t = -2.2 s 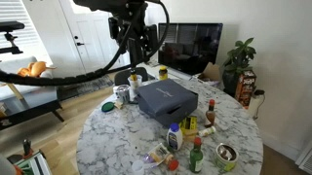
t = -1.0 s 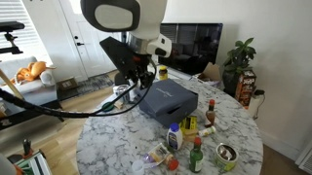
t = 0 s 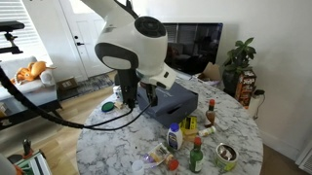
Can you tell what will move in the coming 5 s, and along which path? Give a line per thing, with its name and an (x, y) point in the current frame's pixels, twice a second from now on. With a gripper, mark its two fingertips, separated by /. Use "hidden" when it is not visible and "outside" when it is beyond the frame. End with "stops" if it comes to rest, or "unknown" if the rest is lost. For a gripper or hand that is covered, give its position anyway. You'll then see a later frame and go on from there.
dark blue box lid: (165, 96) (165, 96) (165, 96) (165, 96) (165, 96) (165, 96) (165, 96) (165, 96) (165, 95) (166, 91) (162, 78)
gripper: (151, 104)/(146, 88) (148, 112)/(145, 95) (150, 120)/(148, 103) (153, 123)/(151, 106) (156, 120)/(155, 104) (159, 119)/(157, 103) (160, 118)/(159, 102) (159, 113)/(159, 105) (159, 105)/(159, 101) (160, 92)/(160, 92) (155, 70)/(155, 70)

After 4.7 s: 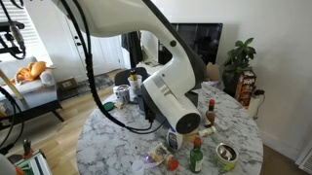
dark blue box lid: (168, 87) (156, 71) (136, 69) (132, 74) (129, 76) (124, 75) (121, 81) (120, 95) (125, 109) (126, 114) (107, 136)
gripper: (160, 83)/(160, 83) (148, 57)/(148, 57) (128, 46)/(128, 46) (119, 57)/(119, 57) (115, 56)/(115, 56) (113, 50)/(113, 50) (104, 49)/(104, 49) (106, 62)/(106, 62) (111, 80)/(111, 80) (117, 86)/(114, 84) (139, 84)/(133, 72)

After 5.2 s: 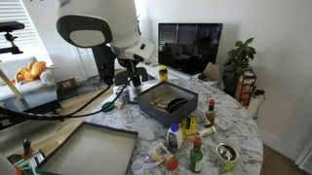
dark blue box lid: (93, 151) (101, 144) (101, 144) (101, 144) (101, 144) (101, 144) (101, 144) (102, 142) (105, 136) (110, 130) (118, 128)
gripper: (137, 86)/(130, 71) (133, 90)/(128, 75) (137, 95)/(129, 82) (126, 120)/(122, 104) (125, 132)/(123, 115) (111, 150)/(110, 132) (102, 167)/(101, 147) (100, 169)/(101, 156) (103, 157)/(103, 156) (104, 149)/(104, 149) (109, 144)/(110, 144)

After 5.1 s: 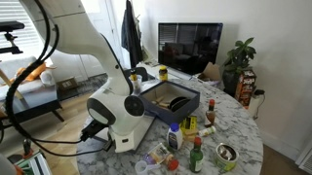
dark blue box lid: (119, 127) (124, 132) stops
dark blue box: (170, 103) (170, 103) (170, 103) (170, 103) (170, 103) (170, 103) (170, 103) (170, 103) (167, 99) (163, 94) (157, 93)
black oval dishes: (179, 105) (180, 105) (180, 105) (180, 105) (180, 105) (180, 105) (180, 105) (180, 105) (177, 99) (174, 94) (169, 91)
gripper: (110, 144)/(110, 144) (109, 146)/(109, 146) (107, 147)/(113, 140) (126, 131)/(134, 117) (144, 104)/(148, 91) (151, 104)/(155, 92) (155, 111)/(158, 101) (158, 112)/(159, 108) (161, 109)/(161, 108) (158, 104)/(158, 104) (151, 99)/(151, 98)

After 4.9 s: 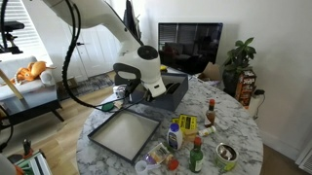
dark blue box: (160, 91) (151, 96) (144, 101) (140, 106) (137, 110) (137, 113) (136, 116) (135, 112) (139, 112) stops
black oval dishes: (172, 89) (163, 95) (156, 100) (153, 104) (150, 109) (150, 111) (150, 114) (149, 110) (153, 110) (154, 108) (155, 111)
gripper: (153, 99)/(153, 99) (143, 103)/(143, 103) (131, 114)/(131, 113) (129, 116)/(129, 116) (127, 123)/(127, 122) (127, 132)/(127, 132) (127, 132)/(127, 131) (125, 125)/(125, 125) (128, 125)/(128, 125) (131, 124)/(131, 124) (131, 126)/(131, 125)

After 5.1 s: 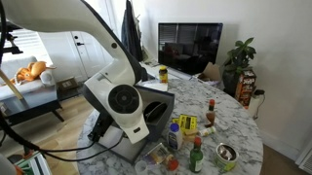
dark blue box: (141, 112) (138, 115) (137, 117) (136, 117) (136, 118) (136, 117) (134, 116) (133, 115) (131, 115) (126, 115) (125, 112)
black oval dishes: (155, 112) (154, 113) (153, 116) (151, 116) (152, 116) (152, 115) (151, 114) (150, 113) (148, 114) (145, 114) (144, 114)
gripper: (131, 126)/(131, 126) (130, 127)/(130, 126) (129, 128)/(129, 128) (127, 128)/(127, 128) (130, 130)/(130, 129) (131, 131)/(132, 131) (132, 128)/(132, 127) (128, 124)/(128, 124) (123, 123)/(123, 122) (118, 123)/(118, 123) (115, 119)/(115, 119)

